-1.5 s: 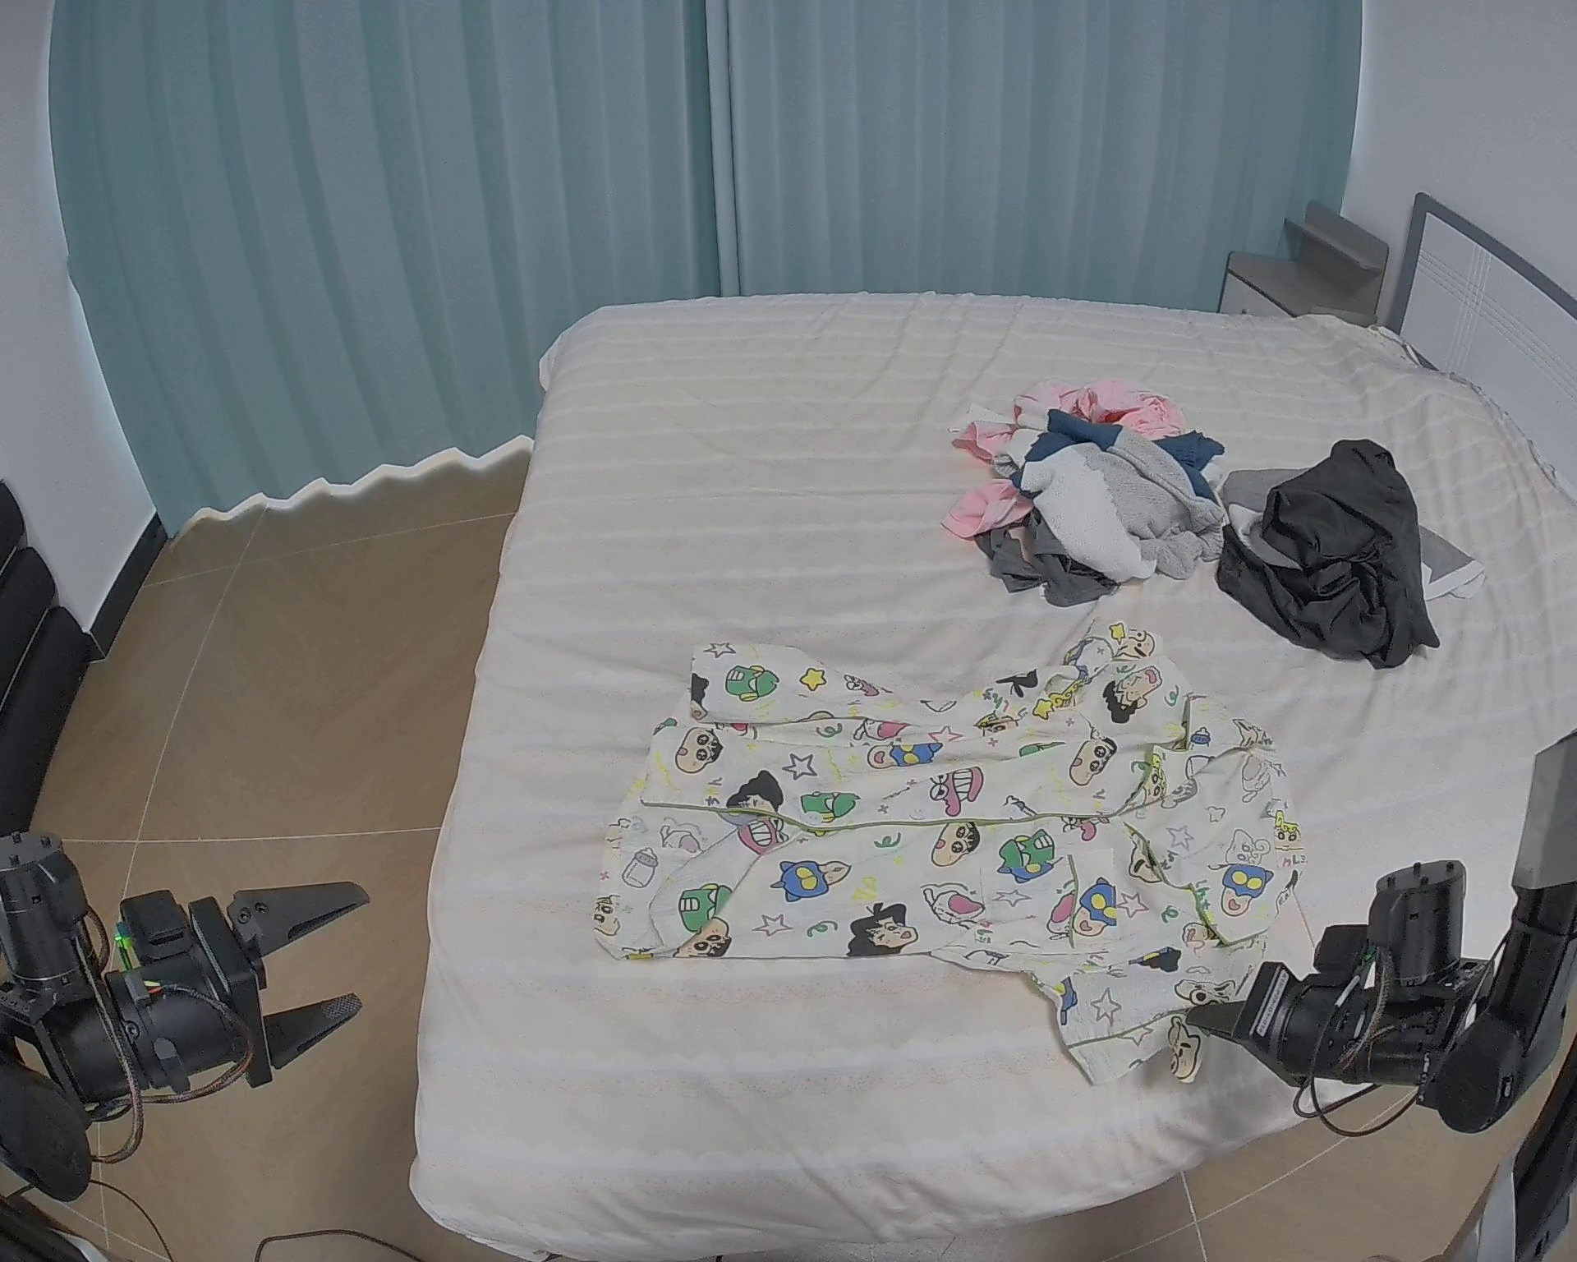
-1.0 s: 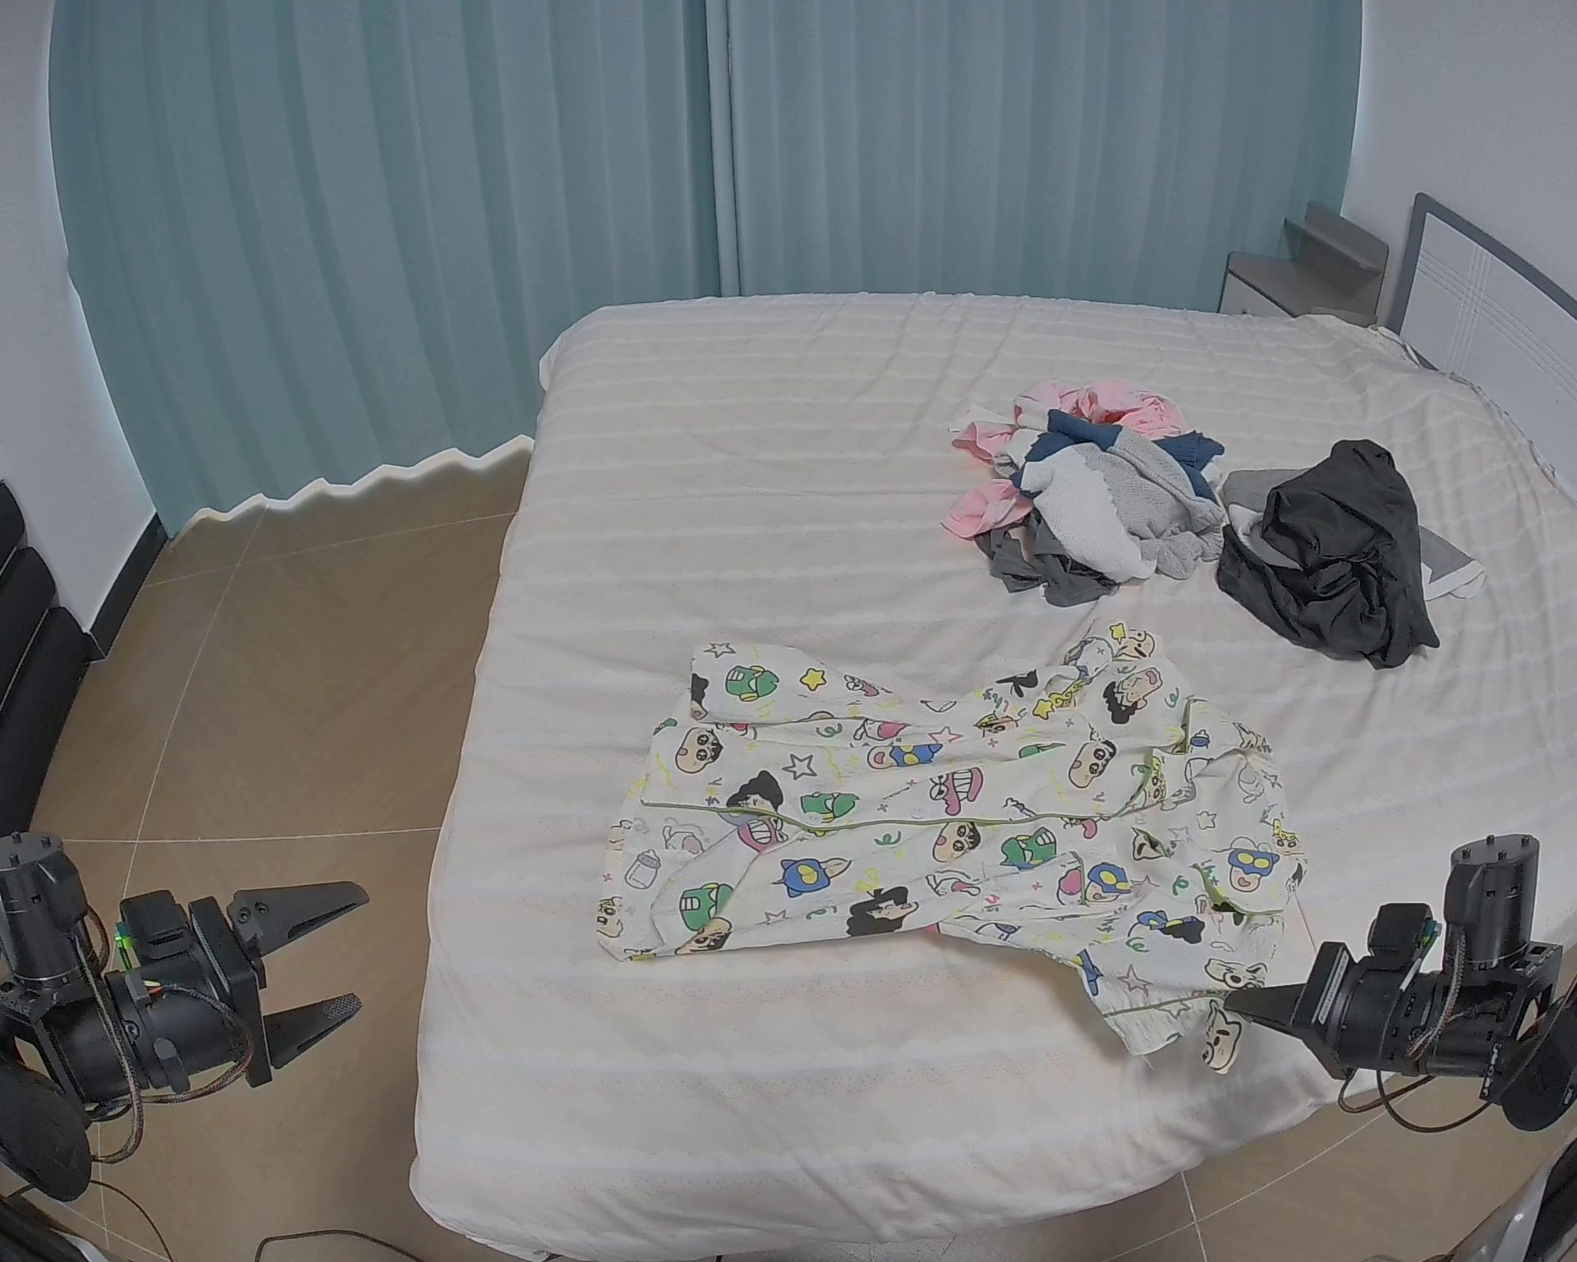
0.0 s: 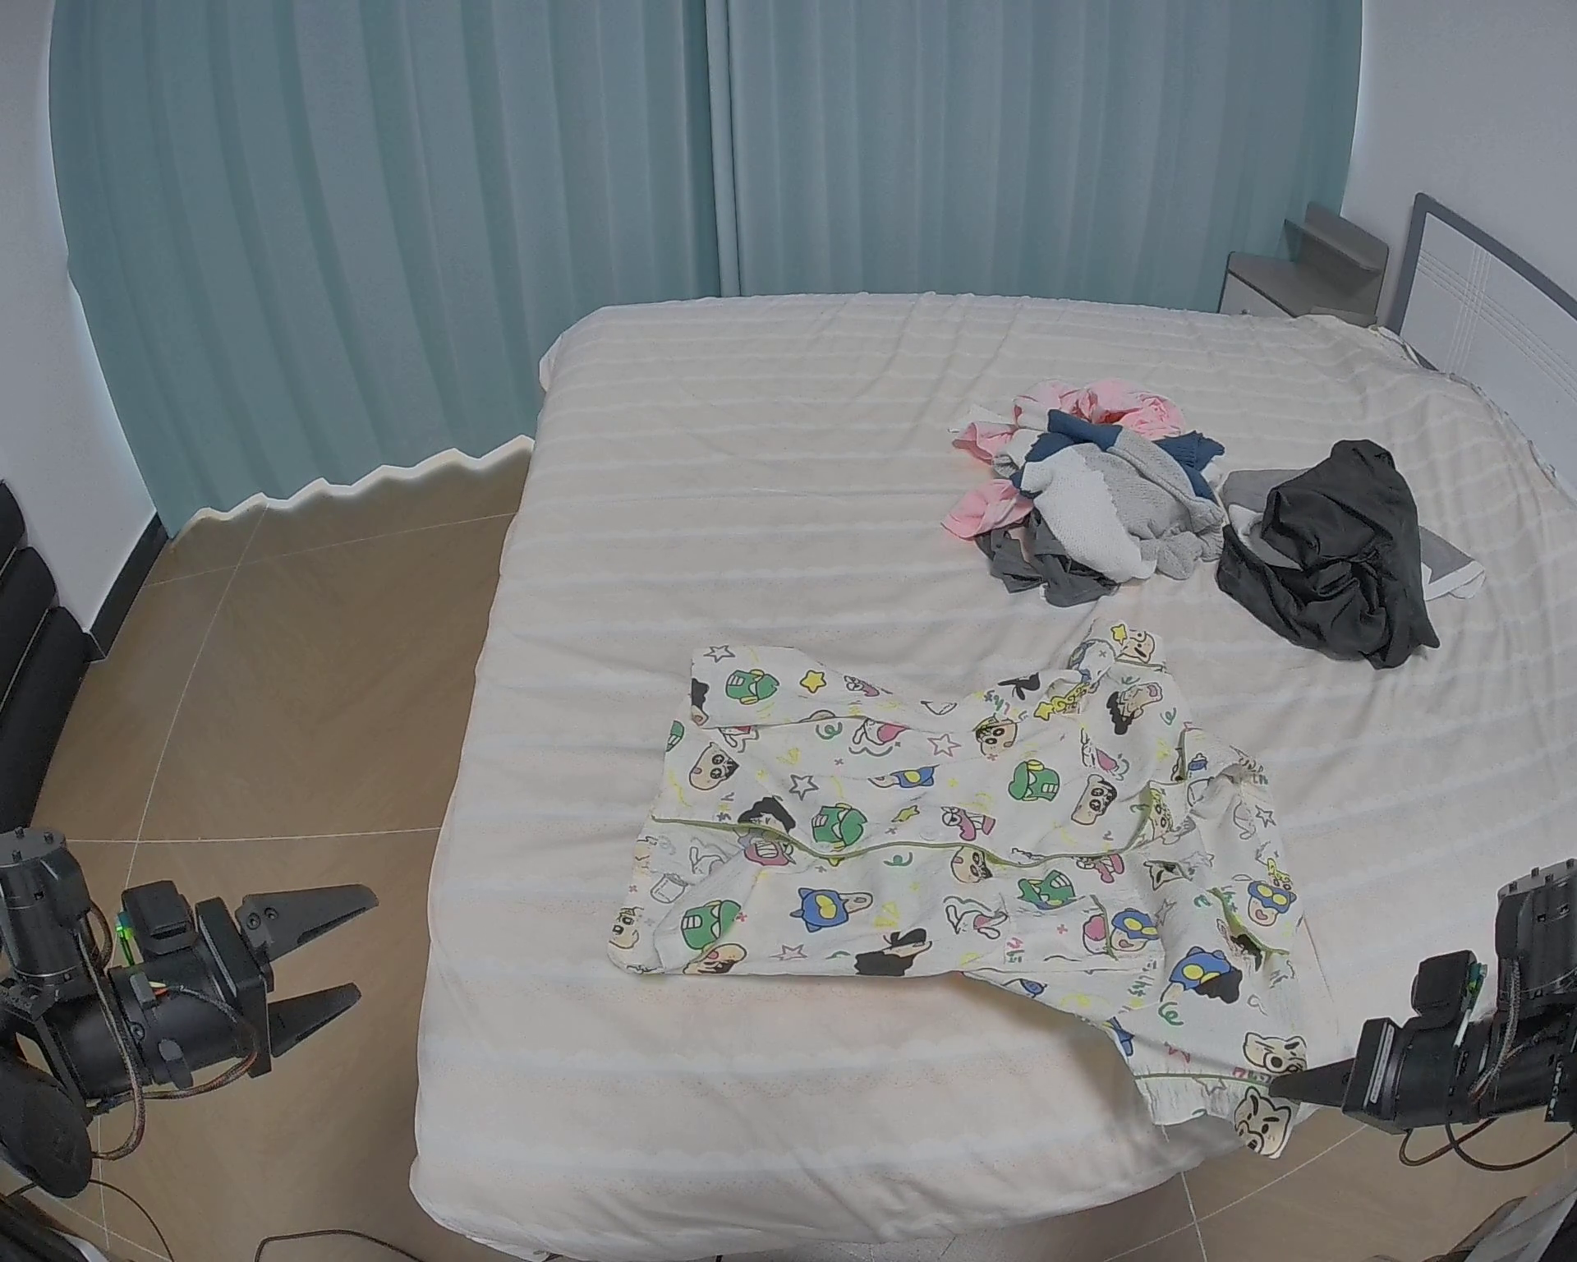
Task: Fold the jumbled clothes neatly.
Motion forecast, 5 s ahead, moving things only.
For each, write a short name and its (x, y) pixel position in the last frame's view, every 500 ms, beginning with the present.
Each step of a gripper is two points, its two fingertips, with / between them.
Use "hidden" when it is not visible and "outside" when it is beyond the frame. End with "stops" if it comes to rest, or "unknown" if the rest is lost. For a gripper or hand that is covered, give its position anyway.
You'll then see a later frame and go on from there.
white cartoon-print pajama shirt: (995, 845) (991, 858) (987, 870) stops
robot's left gripper: (348, 987)/(360, 899) (431, 895)/(469, 805) (540, 905)/(605, 836) (605, 918)/(685, 863) (632, 944)/(714, 893) (653, 935)/(737, 887) (680, 926)/(727, 902) (686, 861)/(690, 859) (663, 799)/(667, 797) (640, 804)/(677, 785) (537, 784)/(610, 733)
robot's right gripper: (1274, 1074)/(1277, 1075) (1288, 1065)/(1291, 1066) (1251, 1113)/(1321, 1108) (1264, 1080)/(1336, 1080) (1286, 988)/(1343, 1008) (1269, 1003)/(1323, 1011) (1267, 1013)/(1321, 1018) (1259, 1029)/(1313, 1030) stops

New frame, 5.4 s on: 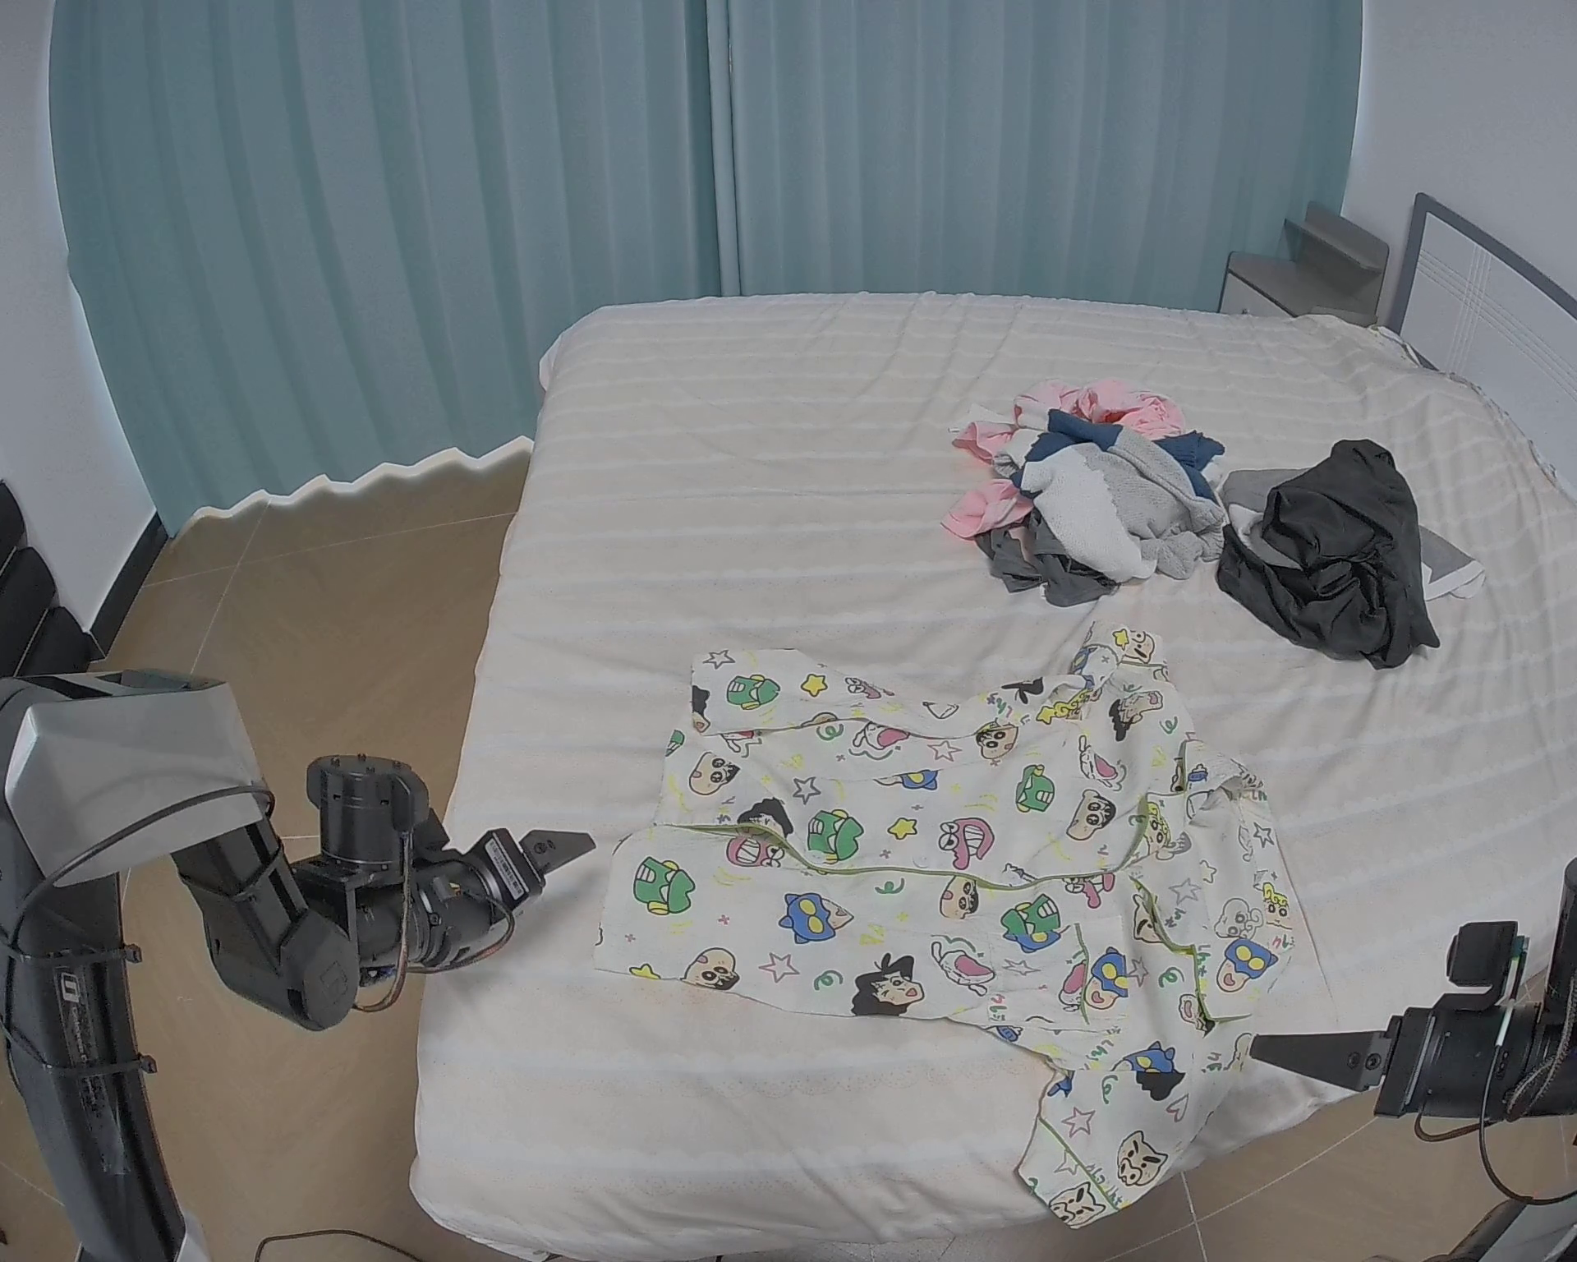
white cartoon-print pajama shirt: (981, 875) (981, 875) (980, 876) (979, 877) (974, 880) (954, 895) (934, 910) (929, 914) (923, 918) (905, 921) (836, 917)
robot's left gripper: (514, 898)/(582, 837) (566, 969)/(638, 892) (592, 959)/(668, 886) (631, 933)/(635, 930) (603, 984)/(606, 981) (558, 1039)/(562, 1036) (526, 1075)/(529, 1072) (496, 1097)/(509, 1088) (455, 1079)/(531, 1013) (447, 1009)/(501, 922) (450, 1007)/(504, 920)

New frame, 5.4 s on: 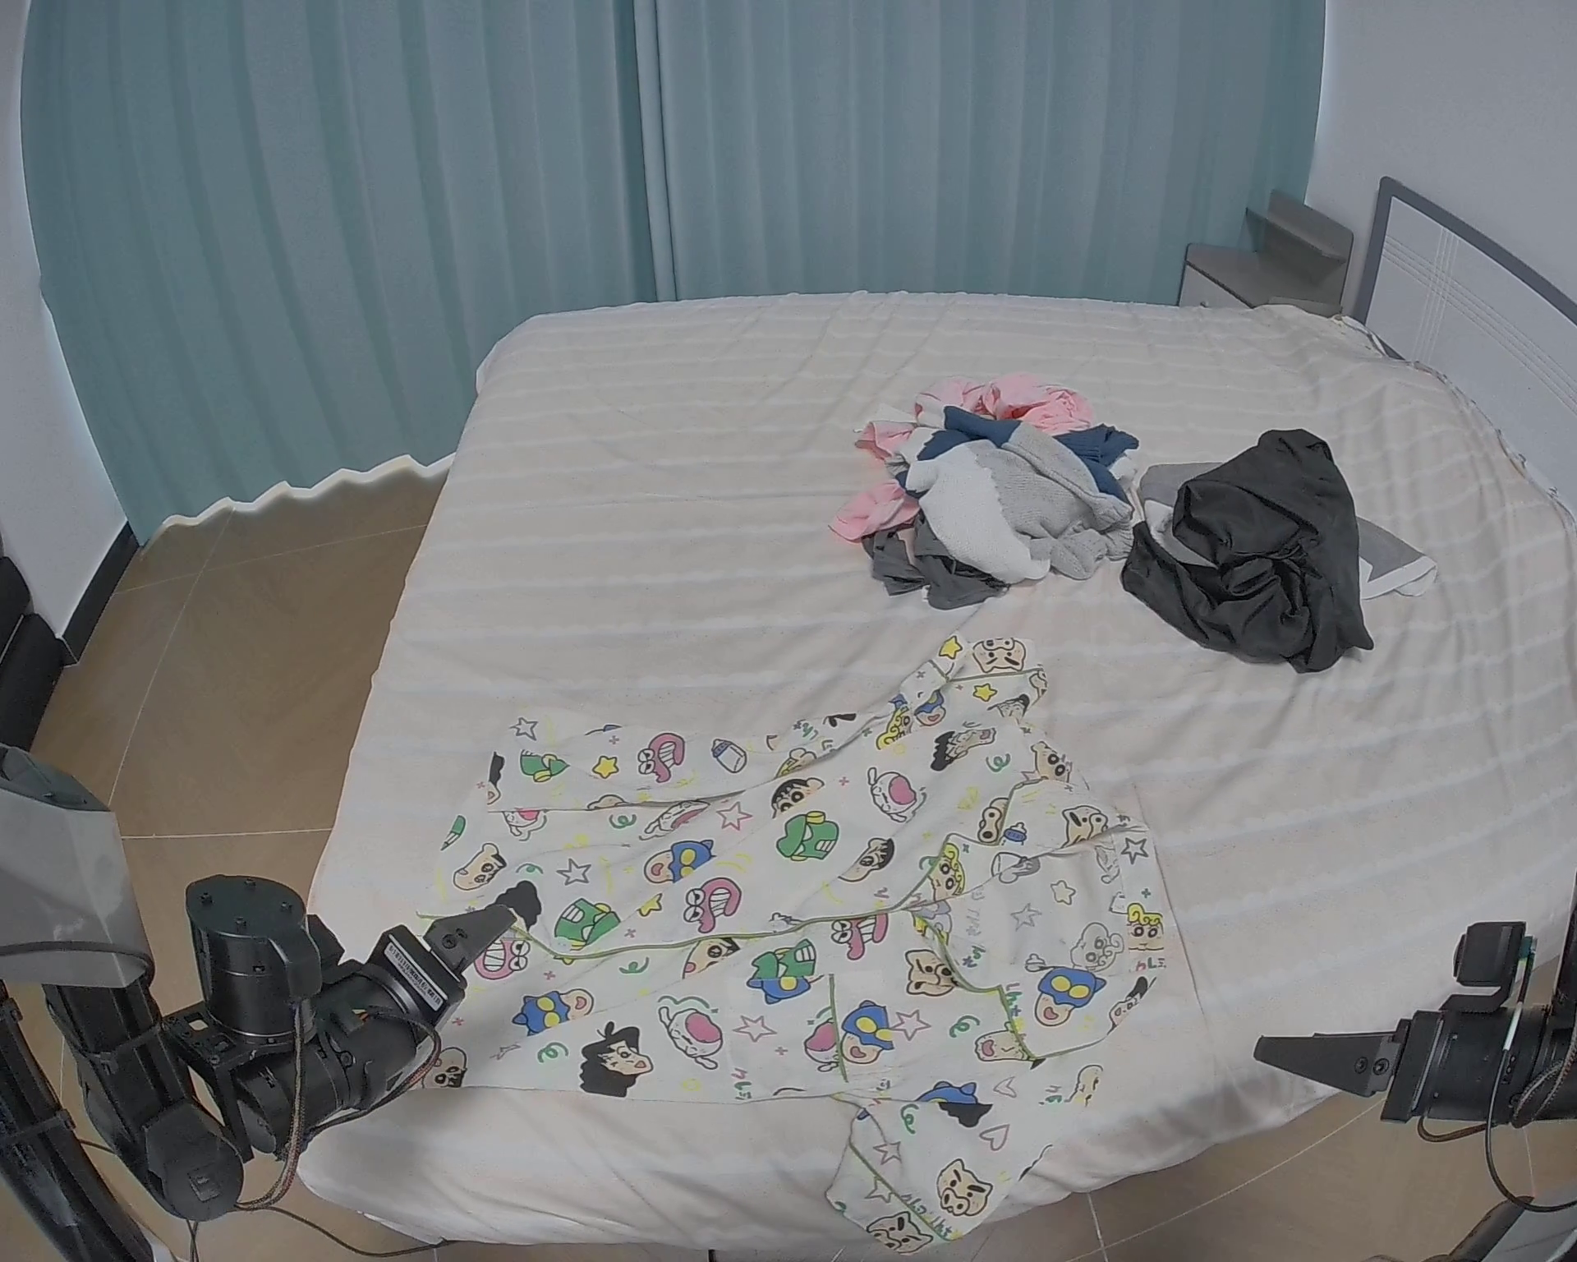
white cartoon-print pajama shirt: (781, 914) (749, 949) (744, 998) (744, 998) (744, 998) (744, 998) (744, 998) (742, 993) stops
robot's left gripper: (444, 999)/(502, 916) (443, 1000)/(500, 917) (422, 981)/(486, 905) (393, 829)/(479, 785) (436, 783)/(520, 746) (440, 802)/(522, 769) (461, 813)/(510, 793) (474, 784)/(477, 783) (449, 739)/(452, 738) (384, 724)/(459, 679) (377, 772)/(439, 709)
robot's right gripper: (1263, 1034)/(1314, 1029) (1263, 1034)/(1314, 1029) (1262, 1036)/(1314, 1030) (1257, 1043)/(1309, 1035) (1252, 1051)/(1304, 1040) (1247, 1061)/(1299, 1046) (1247, 1062)/(1299, 1047) (1247, 1062)/(1299, 1047) (1248, 1062)/(1299, 1047) (1255, 1032)/(1304, 1020) (1188, 819)/(1257, 849)

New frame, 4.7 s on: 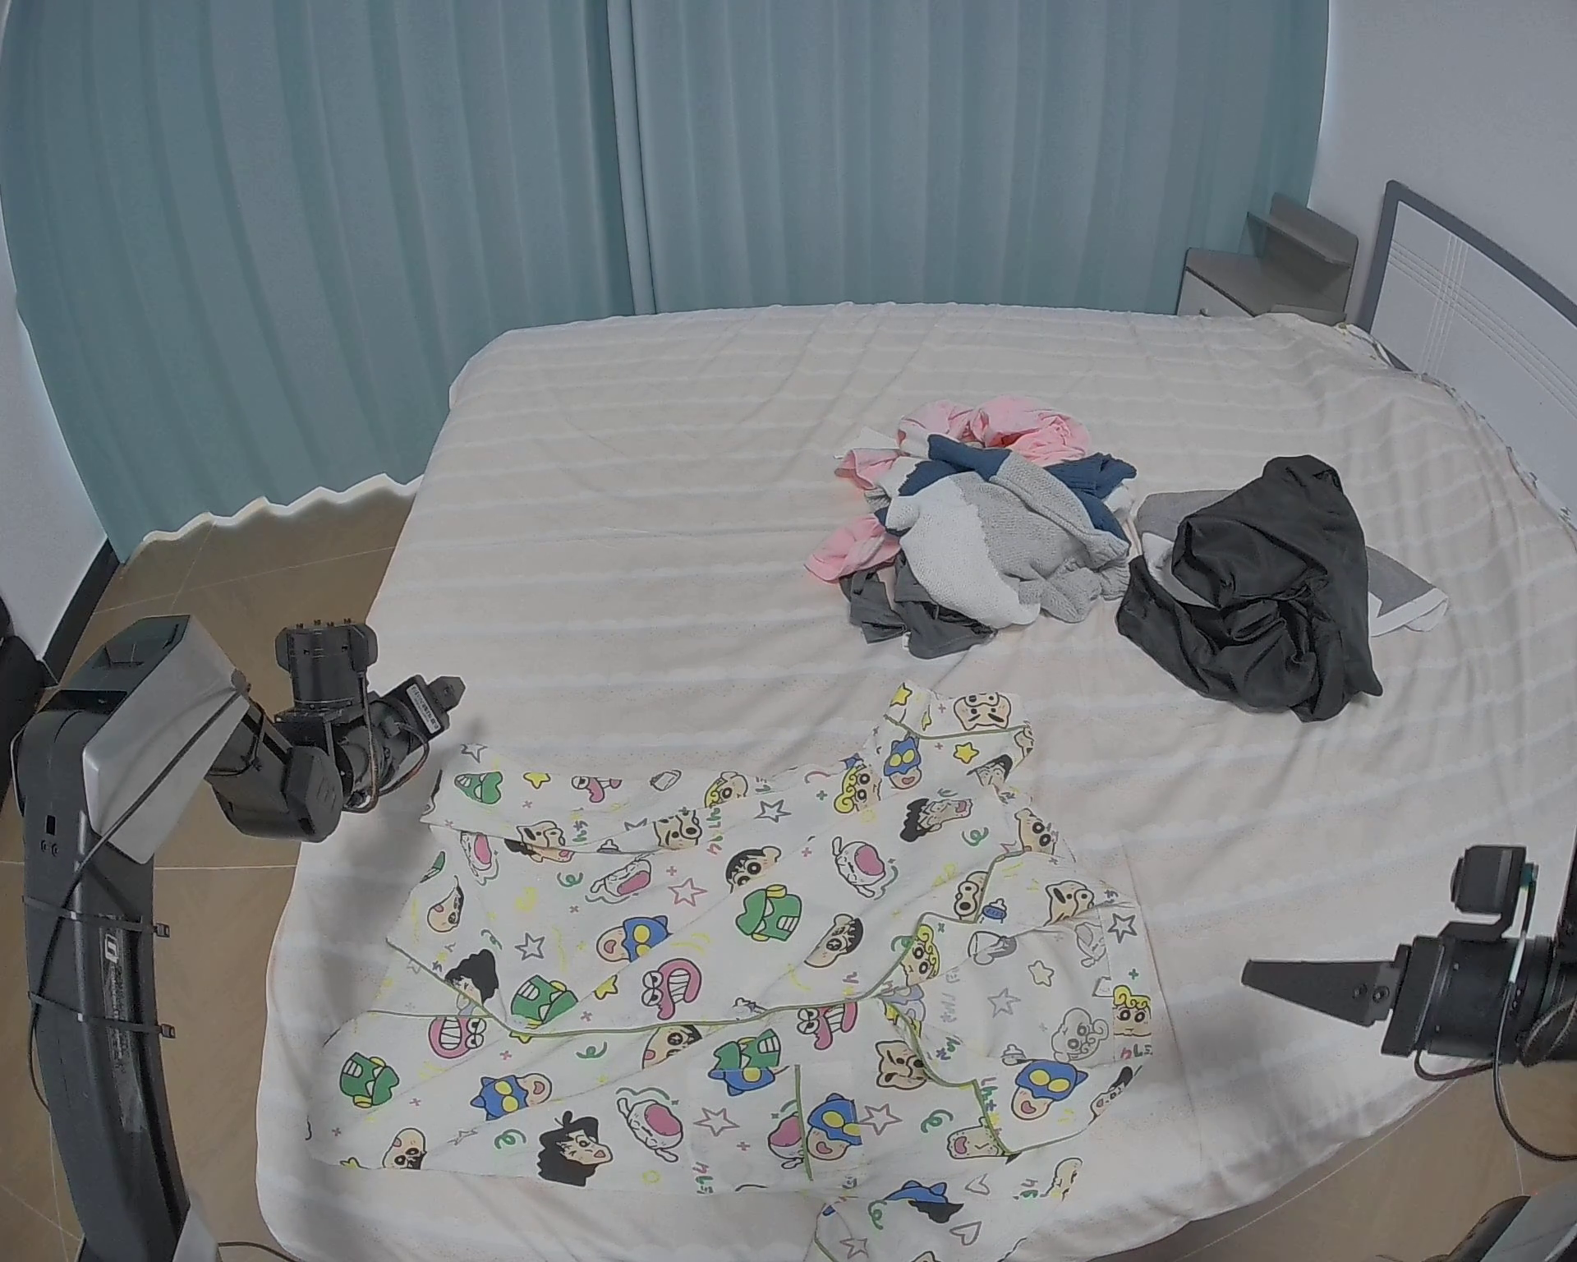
robot's left gripper: (375, 733)/(447, 684) (368, 801)/(422, 730) (365, 862)/(402, 779) (376, 907)/(406, 823) stops
robot's right gripper: (1252, 958)/(1301, 957) (1118, 739)/(1201, 790) (1017, 649)/(1095, 710) (970, 669)/(1044, 729) (944, 680)/(1019, 739) (968, 691)/(994, 712) (980, 638)/(983, 641) (985, 635)/(988, 638) (967, 588)/(1038, 642) (1018, 652)/(1099, 704) (1054, 816)/(1139, 847)

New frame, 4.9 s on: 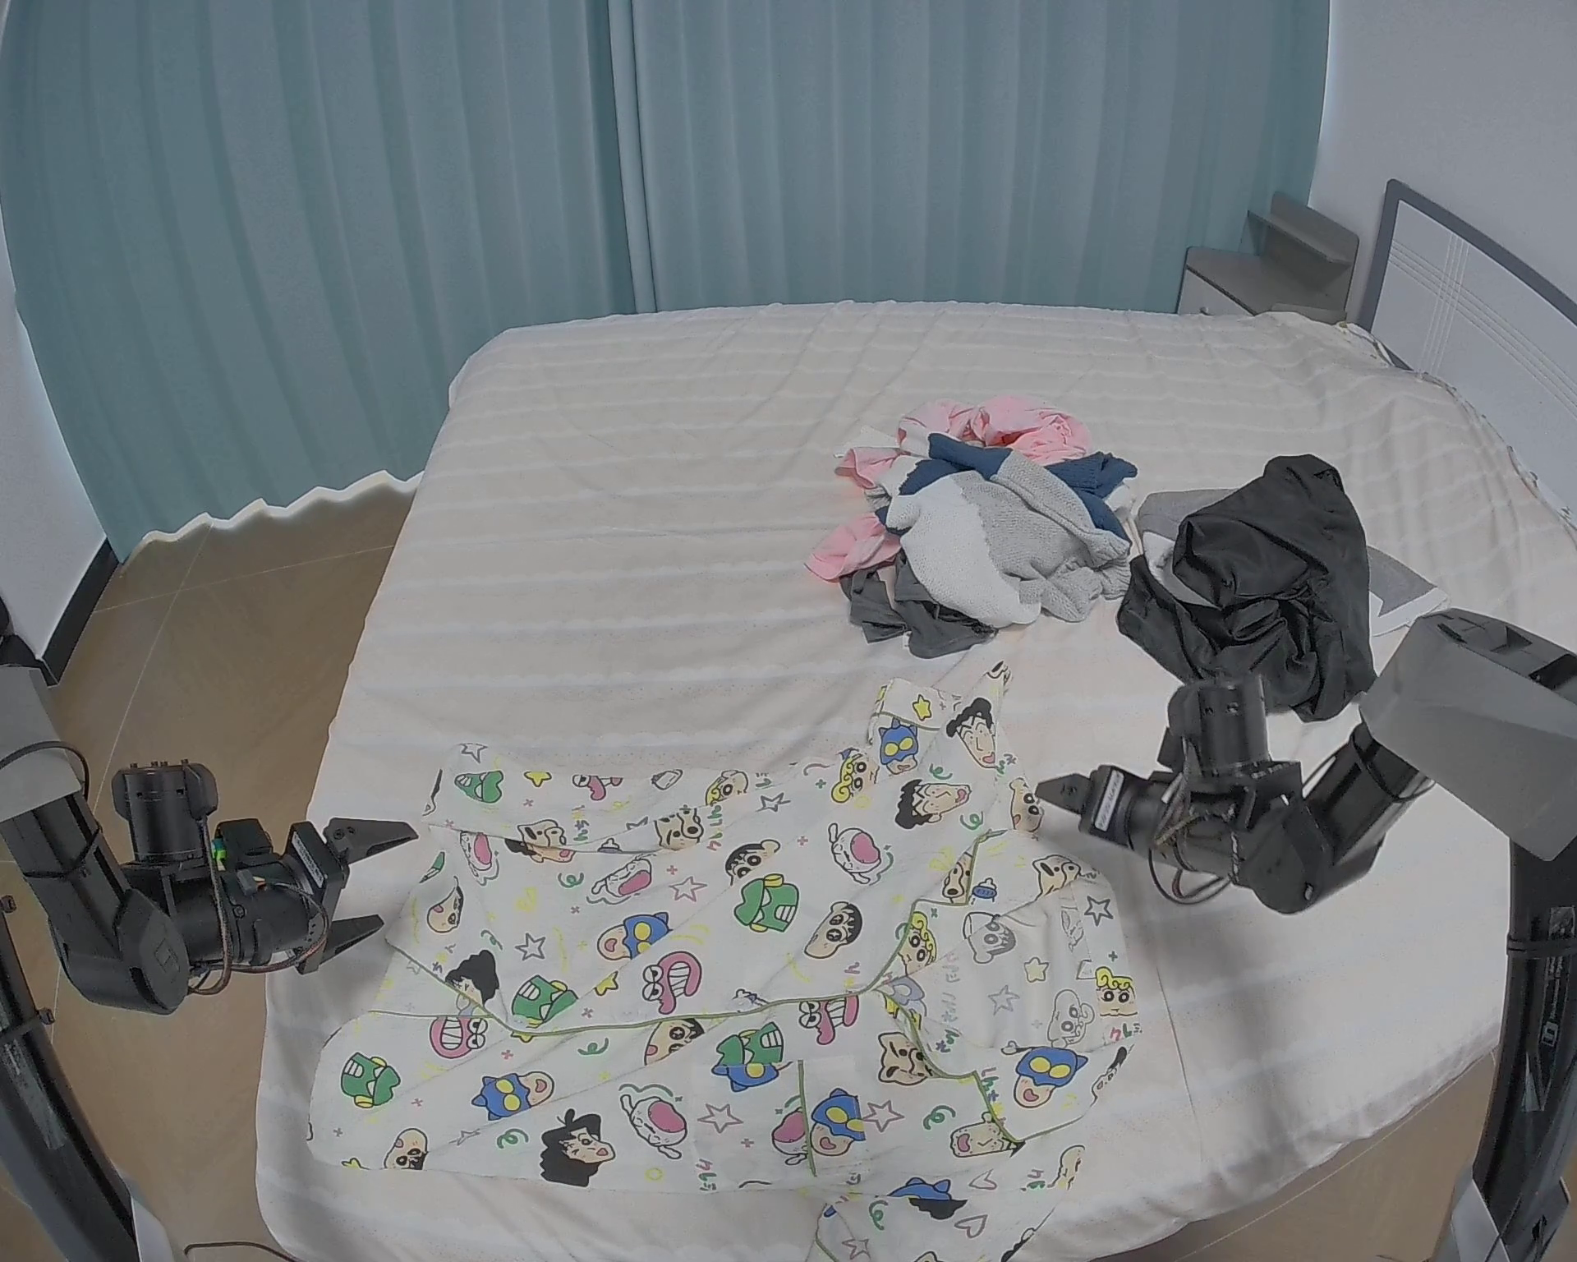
white cartoon-print pajama shirt: (739, 979) (739, 979) (739, 979) (739, 979) (742, 978) (756, 973) (781, 964) (806, 954) (806, 939) (801, 848) (798, 828)
robot's left gripper: (373, 915)/(403, 832) (374, 918)/(403, 835) (374, 918)/(403, 835) (375, 920)/(405, 838) (375, 920)/(405, 838) (375, 921)/(405, 838) (375, 921)/(405, 838) (375, 921)/(405, 839) (374, 925)/(404, 841) (365, 921)/(397, 836) (364, 1002)/(401, 917)
robot's right gripper: (1044, 778)/(1129, 813) (1068, 901)/(1149, 919) (1050, 926)/(1131, 941) (1044, 945)/(1126, 958) (1079, 946)/(1083, 947) (1120, 906)/(1124, 907) (1158, 859)/(1162, 860) (1164, 827)/(1183, 836) (1107, 888)/(1180, 919) (1039, 1029)/(1125, 1041) (998, 1079)/(1090, 1082)

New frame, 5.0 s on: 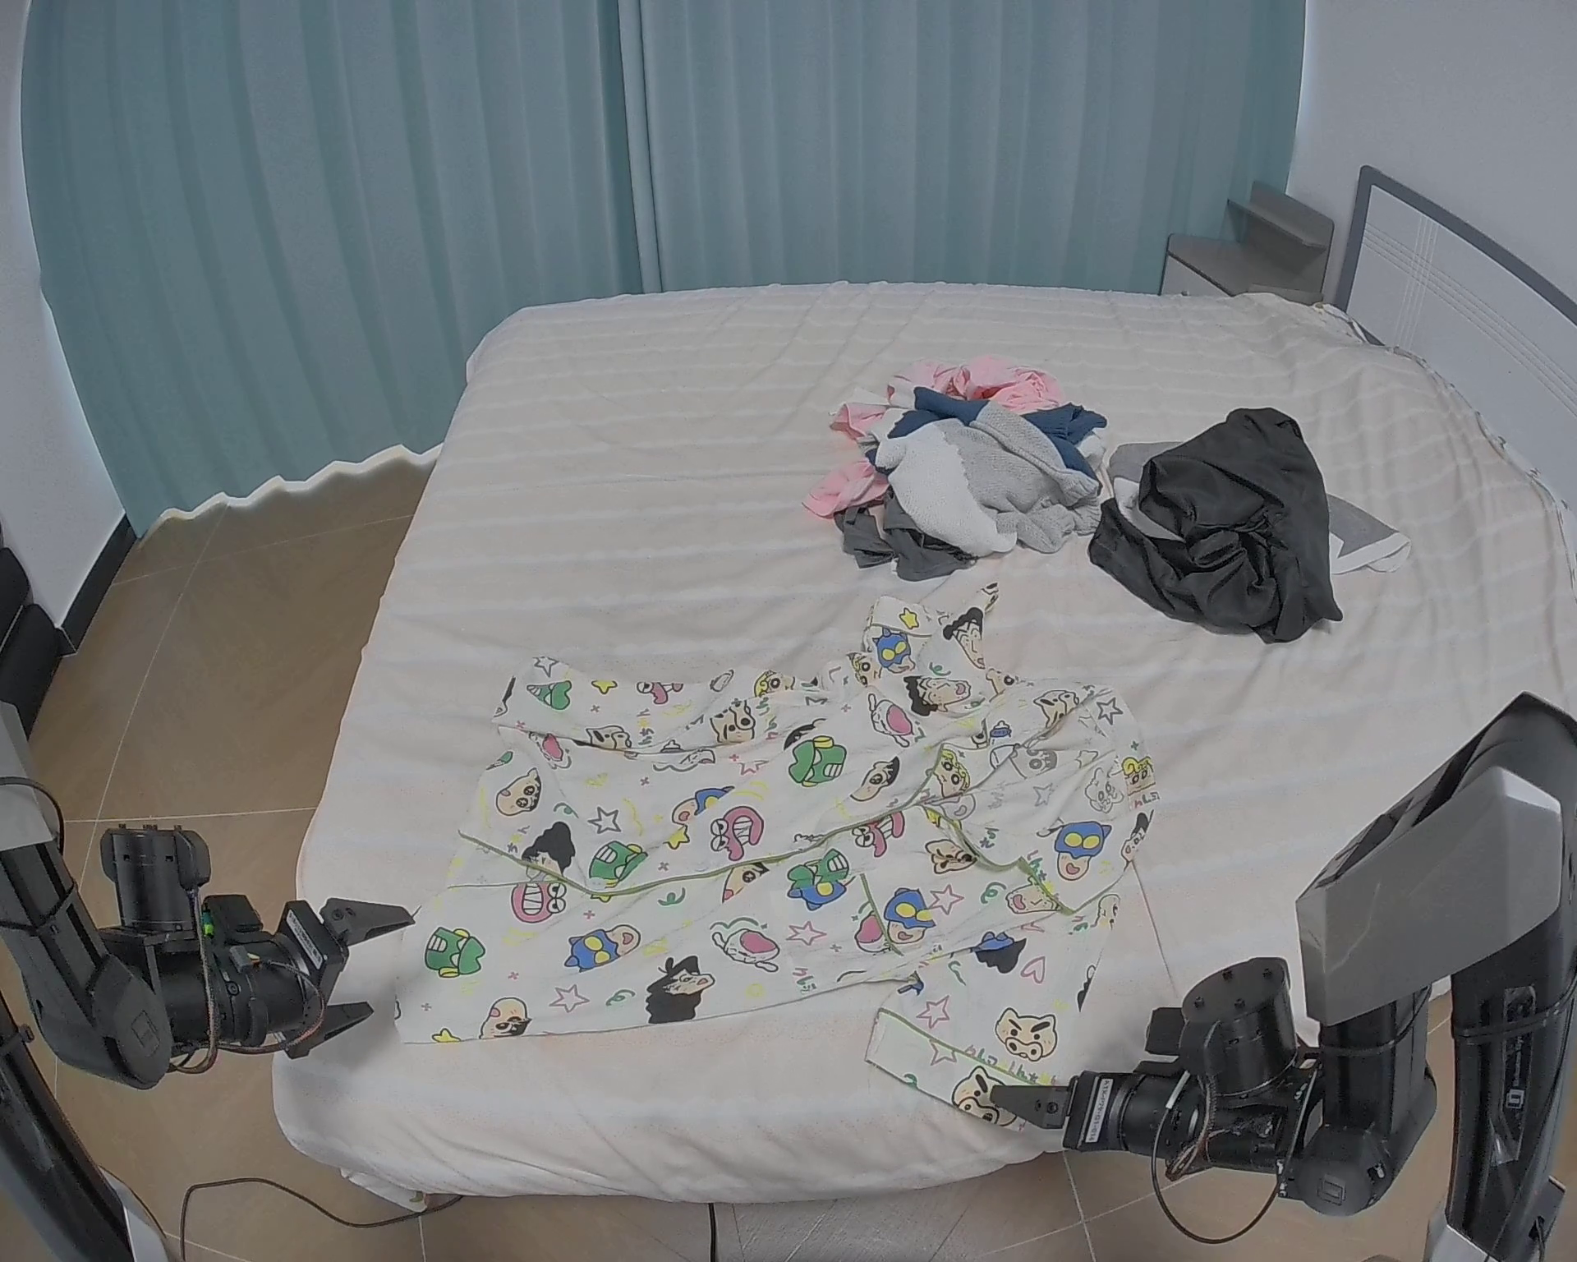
white cartoon-print pajama shirt: (798, 828) (798, 828) (798, 828) (799, 829) (802, 831) (811, 836) (816, 845) (816, 845) (816, 845) (813, 848) (808, 878)
robot's left gripper: (364, 1002)/(401, 917) (376, 1022)/(414, 938) (377, 1024)/(414, 939) (376, 1023)/(413, 939) (390, 1040)/(436, 960) (391, 1063)/(445, 987) (400, 1070)/(466, 1002) (420, 1057)/(495, 992) (427, 1034)/(499, 973) (449, 1031)/(452, 1028) (430, 1069)/(434, 1066)
robot's right gripper: (998, 1079)/(1090, 1082) (963, 1070)/(1054, 1077) (946, 1051)/(1037, 1060) (994, 1061)/(998, 1061) (1057, 1084)/(1062, 1084) (1105, 1066)/(1109, 1066) (1113, 1102)/(1117, 1103) (1112, 1094)/(1116, 1095) (1113, 1084)/(1118, 1084) (1118, 1082)/(1122, 1083) (1143, 1101)/(1147, 1102)

